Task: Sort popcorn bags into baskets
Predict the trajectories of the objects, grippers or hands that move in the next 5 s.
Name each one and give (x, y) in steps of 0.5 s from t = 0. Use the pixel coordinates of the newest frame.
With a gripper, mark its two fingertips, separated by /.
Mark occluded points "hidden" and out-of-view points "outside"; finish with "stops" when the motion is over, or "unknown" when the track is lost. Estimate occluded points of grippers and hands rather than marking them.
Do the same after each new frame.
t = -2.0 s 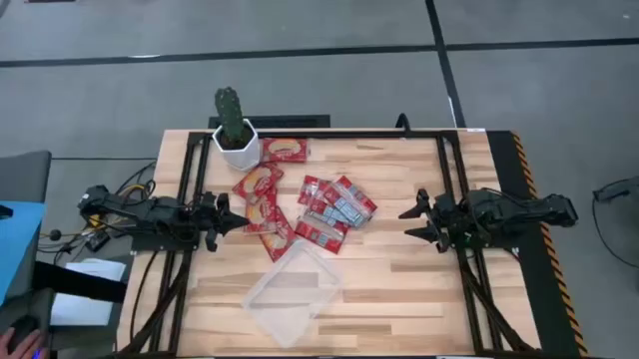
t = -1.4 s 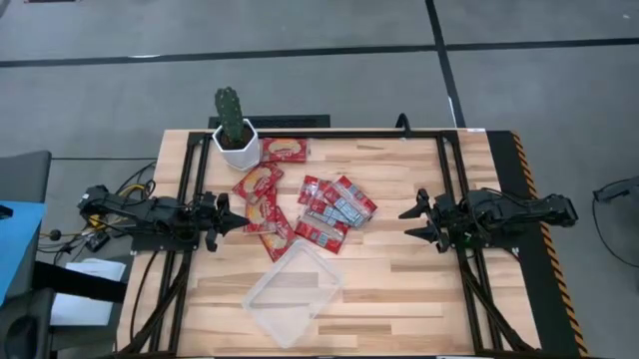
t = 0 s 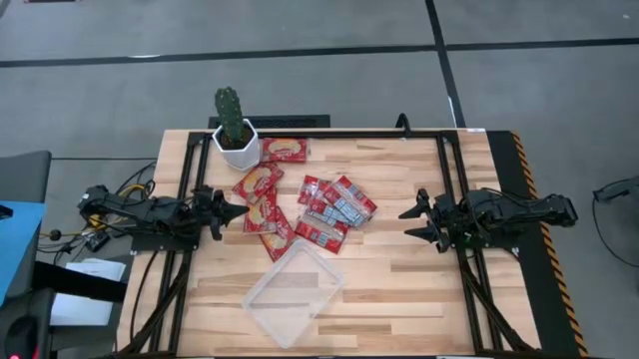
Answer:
robot's left gripper: (249, 208)/(249, 208) (246, 197)/(246, 197) (245, 195)/(245, 195) (237, 182)/(237, 182) (226, 166)/(222, 168) (215, 175)/(222, 174) (224, 197)/(234, 193) (236, 203)/(245, 193) (242, 196)/(249, 187) (244, 194)/(249, 188) (253, 190)/(253, 190)
robot's right gripper: (405, 232)/(399, 217) (405, 233)/(400, 215) (404, 227)/(398, 213) (406, 194)/(403, 188) (412, 179)/(409, 175) (403, 165)/(410, 160) (378, 164)/(388, 159) stops

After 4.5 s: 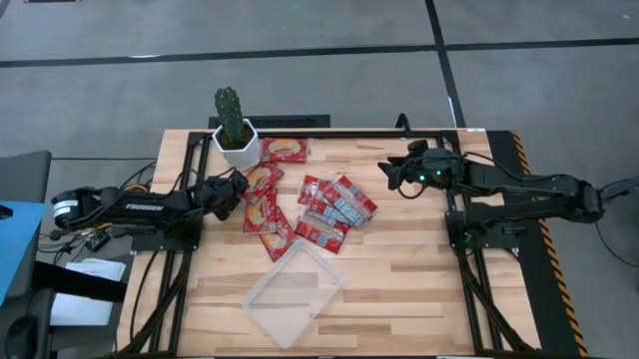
red popcorn bag: (258, 182) (268, 186) (278, 191) (288, 205) (289, 241) (274, 284) (275, 301) (280, 308) stops
robot's left gripper: (244, 194)/(249, 188) (253, 190)/(253, 190) (272, 187)/(272, 187) (284, 192)/(284, 192) (280, 241)/(280, 241) (266, 281)/(266, 281) (272, 295)/(272, 295) (272, 292)/(275, 297) (272, 280)/(278, 284) (247, 222)/(257, 223) (242, 212)/(253, 212)

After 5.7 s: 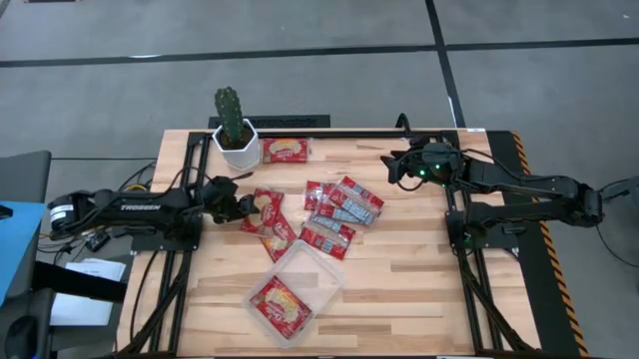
red popcorn bag: (263, 211) (265, 209) (271, 209) (281, 213) (288, 236) (295, 257) (301, 268) (304, 273) (307, 279) stops
robot's left gripper: (249, 218)/(257, 216) (254, 216)/(254, 216) (266, 208)/(266, 208) (271, 205)/(271, 205) (284, 227)/(284, 227) (294, 244)/(294, 244) (301, 260)/(301, 260) (306, 265)/(306, 265) (312, 263)/(309, 266) (314, 232)/(310, 240) (280, 196)/(284, 203)

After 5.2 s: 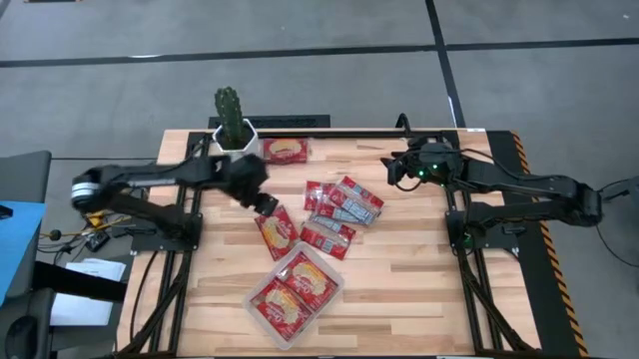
red popcorn bag: (278, 233) (278, 233) (279, 232) (287, 227) (295, 222) (295, 223) (296, 223) (277, 268) (276, 283) (281, 285) (284, 290)
robot's left gripper: (266, 204)/(272, 207) (252, 215)/(262, 214) (257, 225)/(267, 224) (270, 230)/(277, 228) (278, 224)/(278, 224) (278, 208)/(278, 208) (284, 218)/(284, 218) (274, 259)/(274, 259) (279, 271)/(279, 271) (282, 282)/(282, 282) (280, 297)/(280, 297)
robot's right gripper: (380, 158)/(391, 153) (369, 167)/(380, 161) (364, 171)/(374, 165) stops

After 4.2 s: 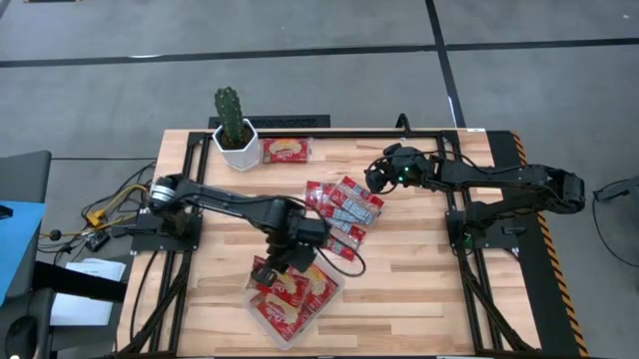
red popcorn bag: (280, 282) (282, 287) (285, 292) (288, 297) (291, 298) stops
robot's left gripper: (284, 274)/(284, 274) (285, 287)/(285, 287) (281, 299)/(281, 299) (285, 301)/(285, 301) (285, 300)/(285, 300) (289, 296)/(284, 299) (317, 271)/(316, 272) (316, 273)/(316, 273) (314, 276)/(313, 276) (310, 281)/(310, 281) (306, 286)/(306, 286)

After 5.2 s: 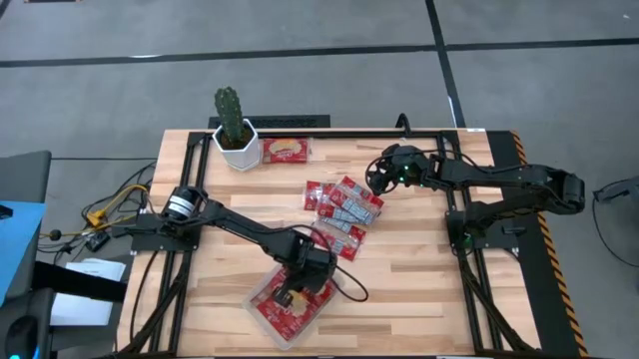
robot's left gripper: (302, 291)/(302, 291) (297, 297)/(297, 297) (309, 228)/(309, 228) (297, 154)/(297, 154) (294, 156)/(294, 156) (300, 178)/(300, 178) (295, 157)/(295, 157) (294, 156)/(294, 156) (303, 179)/(303, 179) (284, 146)/(284, 146) (273, 152)/(273, 152)
robot's right gripper: (365, 172)/(375, 164) (366, 170)/(376, 163) (367, 163)/(377, 156) (368, 151)/(379, 146) (375, 141)/(387, 137) (376, 141)/(387, 136) (376, 141)/(387, 137) (376, 141)/(387, 136) (367, 150)/(375, 144) (325, 141)/(326, 140) (301, 140)/(301, 140)

